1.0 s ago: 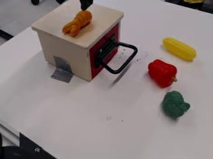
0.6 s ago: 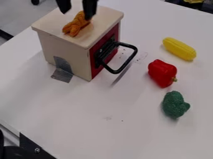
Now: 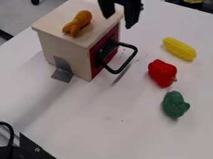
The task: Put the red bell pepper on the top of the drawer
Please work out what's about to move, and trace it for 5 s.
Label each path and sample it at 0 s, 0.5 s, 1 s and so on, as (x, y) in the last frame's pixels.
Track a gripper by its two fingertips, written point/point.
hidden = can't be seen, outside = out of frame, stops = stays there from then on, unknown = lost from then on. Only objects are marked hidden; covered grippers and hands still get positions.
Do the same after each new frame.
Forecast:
red bell pepper: (162, 73) (162, 73) (162, 73) (163, 73) (165, 72) (162, 71) (150, 67) (139, 50) (128, 23) hidden hidden
black robot gripper: (107, 18)/(128, 29) (133, 39)/(157, 49) (146, 60)/(170, 70) (156, 69)/(182, 79) (155, 66)/(181, 74) (150, 66)/(176, 74) (134, 71)/(160, 79) (122, 57)/(146, 65) (112, 30)/(136, 39) outside outside

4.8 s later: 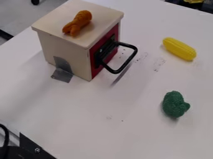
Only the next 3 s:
red bell pepper: hidden hidden (61, 6) (60, 12) hidden hidden (49, 2)
black robot gripper: outside outside (45, 13)/(66, 20) (43, 17)/(65, 25) outside outside (31, 7)/(53, 14)

